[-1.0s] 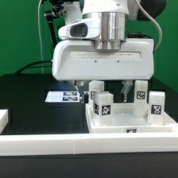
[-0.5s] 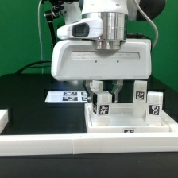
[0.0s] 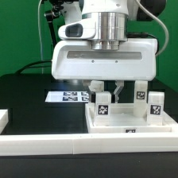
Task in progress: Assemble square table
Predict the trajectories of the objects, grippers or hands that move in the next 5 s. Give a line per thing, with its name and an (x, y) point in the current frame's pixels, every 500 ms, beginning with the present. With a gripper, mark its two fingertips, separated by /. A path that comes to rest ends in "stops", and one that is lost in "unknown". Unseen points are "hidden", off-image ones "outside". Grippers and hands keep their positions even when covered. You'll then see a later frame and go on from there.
white table leg: (103, 109) (103, 109) (102, 109) (103, 109) (103, 109) (103, 109) (103, 109) (102, 109) (99, 108) (95, 108) (92, 109)
white square tabletop: (127, 119) (127, 119) (128, 119) (128, 119) (128, 119) (128, 119) (128, 119) (127, 119) (125, 119) (122, 119) (120, 120)
white table leg: (155, 108) (156, 108) (156, 108) (156, 108) (156, 108) (156, 108) (156, 108) (156, 108) (153, 109) (151, 111) (148, 111)
gripper: (95, 103)/(110, 103) (96, 102)/(109, 104) (97, 101)/(107, 104) (94, 101)/(109, 105) (88, 102)/(119, 104) (86, 103)/(118, 102) (87, 103)/(116, 101) (87, 104)/(113, 101) (94, 103)/(107, 102) (92, 102)/(106, 103) (85, 100)/(98, 103)

